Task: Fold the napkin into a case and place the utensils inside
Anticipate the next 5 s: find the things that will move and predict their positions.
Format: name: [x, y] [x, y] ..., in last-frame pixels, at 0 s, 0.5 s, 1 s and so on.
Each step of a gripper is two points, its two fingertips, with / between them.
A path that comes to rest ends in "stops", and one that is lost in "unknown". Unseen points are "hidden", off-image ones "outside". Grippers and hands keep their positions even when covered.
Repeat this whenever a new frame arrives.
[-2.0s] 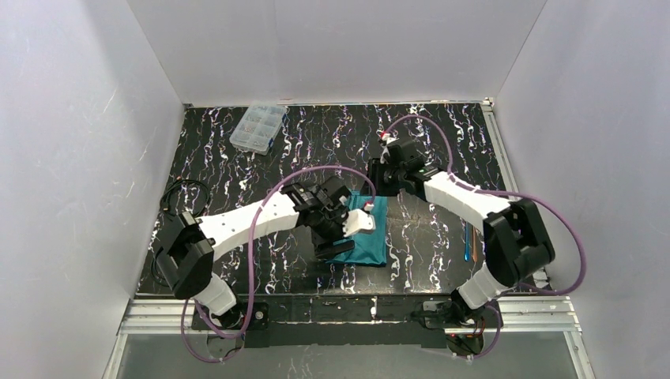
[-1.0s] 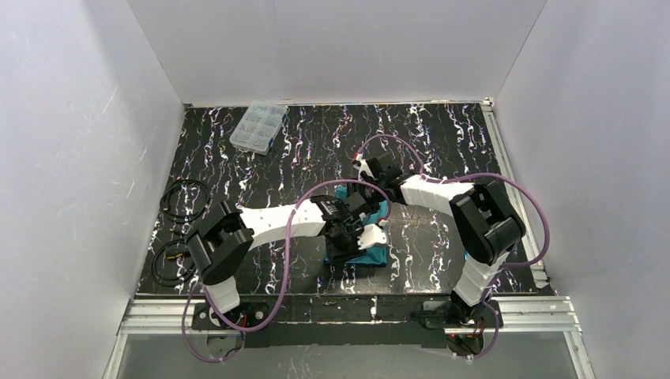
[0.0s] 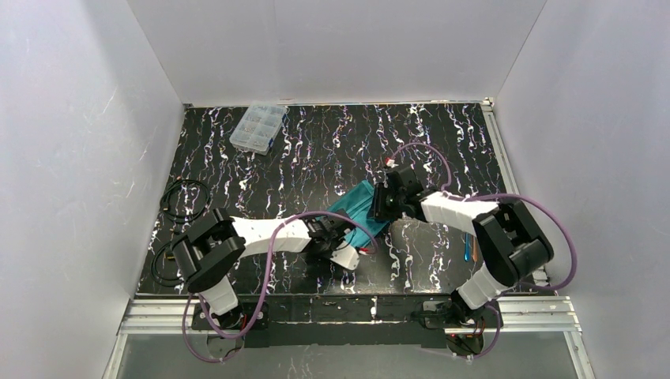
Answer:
robot's left gripper: [315, 236]/[314, 238] [313, 231]/[312, 232] [319, 224]/[313, 229] [334, 213]/[328, 228] [346, 242]/[346, 254] [336, 256]/[335, 264] [321, 239]/[318, 247] [314, 225]/[311, 240] [325, 209]/[327, 217] [328, 201]/[330, 201] [330, 202]/[331, 202]
robot's right gripper: [367, 215]/[375, 216] [366, 203]/[376, 204] [360, 198]/[369, 199] [364, 197]/[372, 198] [367, 198]/[375, 200] [375, 203]/[381, 205] [385, 214]/[393, 218] [373, 188]/[382, 190] [372, 199]/[378, 200] [375, 211]/[380, 212] [371, 206]/[377, 208]

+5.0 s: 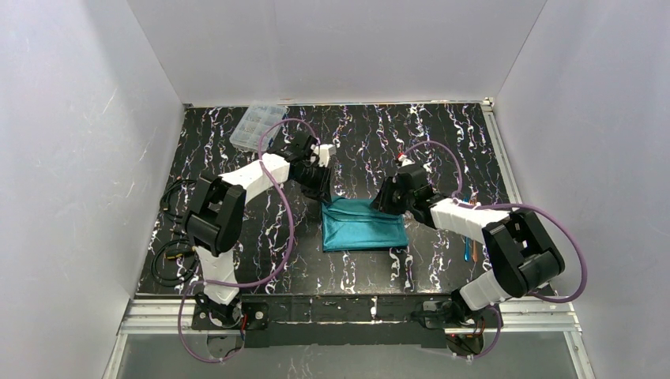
robot's left gripper: [329, 203]/[330, 203] [323, 204]/[326, 204] [322, 197]/[327, 197] [323, 205]/[327, 204] [327, 203]/[327, 203] [329, 207]/[329, 207] [330, 211]/[330, 211] [334, 212]/[334, 212] [332, 218]/[332, 218] stops
robot's right gripper: [370, 204]/[376, 206] [347, 198]/[354, 200] [335, 209]/[341, 210] [337, 212]/[342, 214] [337, 213]/[342, 214] [338, 214]/[343, 215] [336, 219]/[340, 219] [335, 233]/[337, 233] [336, 233]/[338, 233] [341, 218]/[344, 218] [335, 210]/[337, 211]

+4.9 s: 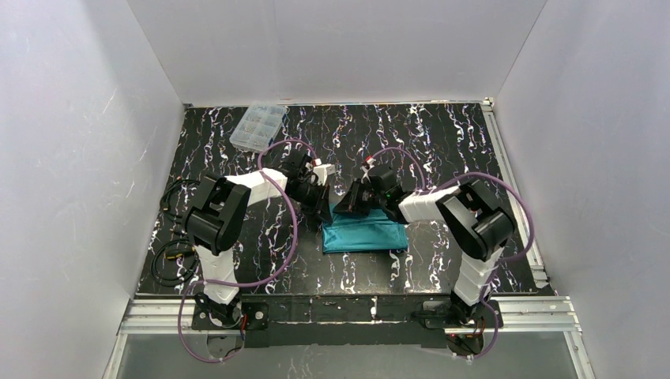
robot's left gripper: [332, 223]/[332, 223] [327, 225]/[333, 226] [335, 213]/[336, 213] [334, 218]/[334, 218] [326, 222]/[327, 222] [325, 224]/[326, 225] [324, 217]/[328, 219] [320, 196]/[323, 200] [307, 212]/[309, 217] [302, 210]/[303, 217] [302, 212]/[302, 220]
robot's right gripper: [334, 208]/[336, 209] [335, 211]/[336, 211] [336, 211]/[336, 211] [336, 211]/[336, 212] [336, 212]/[336, 212] [336, 214]/[338, 215] [337, 215]/[339, 217] [341, 214]/[343, 215] [325, 199]/[328, 200] [319, 219]/[322, 220] [320, 221]/[323, 223]

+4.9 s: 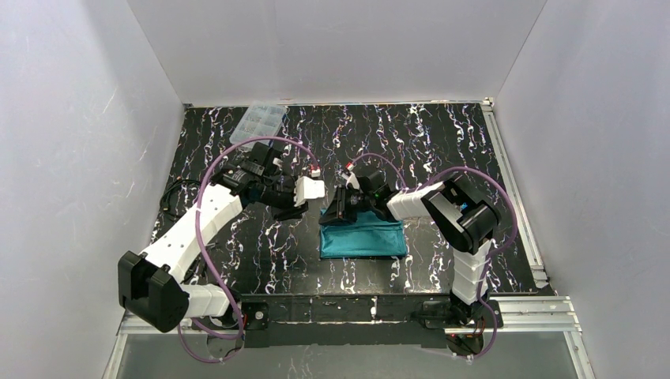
robot's left gripper: [302, 209]/[303, 217] [312, 242]/[308, 252] [315, 255]/[310, 263] [323, 255]/[318, 261] [325, 257]/[323, 259] [322, 258]/[322, 258] [324, 255]/[324, 255] [321, 254]/[316, 264] [326, 253]/[320, 264] [329, 250]/[323, 258] [330, 249]/[326, 255]
robot's right gripper: [319, 220]/[321, 222] [317, 222]/[320, 223] [318, 202]/[324, 204] [343, 208]/[351, 210] [352, 213]/[360, 213] [351, 211]/[363, 204] [354, 221]/[365, 204] [353, 222]/[363, 205] [353, 218]/[364, 202] [351, 223]/[364, 212] [355, 223]/[367, 217]

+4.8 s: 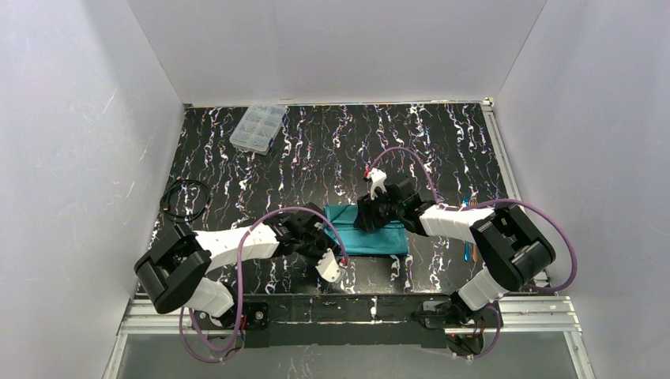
robot's left gripper: [331, 248]/[326, 255] [330, 246]/[328, 251] [330, 245]/[330, 245] [329, 242]/[326, 250] [331, 236]/[320, 255] [336, 232]/[331, 241] [333, 232]/[329, 239] [329, 236]/[329, 236] [327, 240]/[327, 240] stops

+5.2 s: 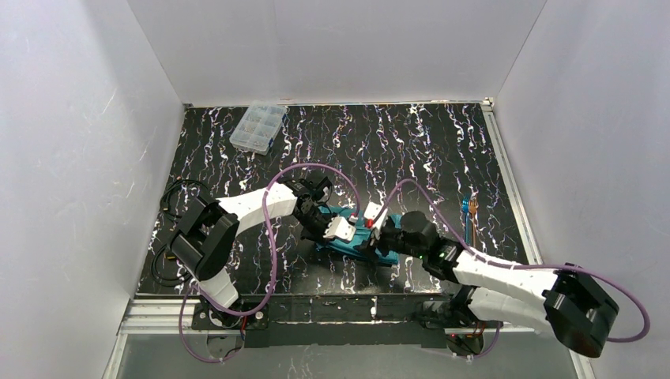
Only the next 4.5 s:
robot's left gripper: [325, 246]/[325, 246] [322, 250]/[322, 250] [323, 247]/[323, 247] [323, 247]/[323, 247] [323, 247]/[323, 247] [323, 247]/[323, 247] [324, 245]/[323, 247] [319, 221]/[313, 246] [319, 196]/[320, 221] [326, 205]/[331, 229]
robot's right gripper: [353, 246]/[364, 224] [341, 260]/[350, 237] [345, 260]/[358, 239] [341, 262]/[358, 237] [331, 258]/[348, 234] [328, 252]/[339, 235] [330, 248]/[334, 241] [332, 244]/[333, 243] stops

